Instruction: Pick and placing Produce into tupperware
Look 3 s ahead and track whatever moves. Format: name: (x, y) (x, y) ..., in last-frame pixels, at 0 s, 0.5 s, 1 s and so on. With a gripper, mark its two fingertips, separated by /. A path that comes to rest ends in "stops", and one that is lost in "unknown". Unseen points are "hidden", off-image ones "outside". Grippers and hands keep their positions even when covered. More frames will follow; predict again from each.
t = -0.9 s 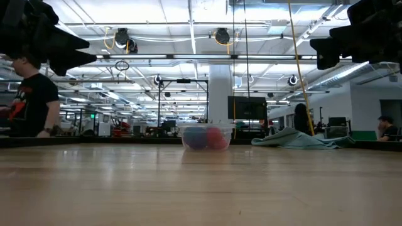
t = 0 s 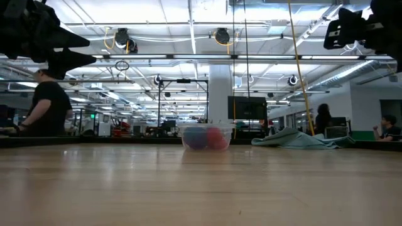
robot's right gripper: (372, 1)/(341, 10) outside/(365, 4) outside/(364, 8) stops

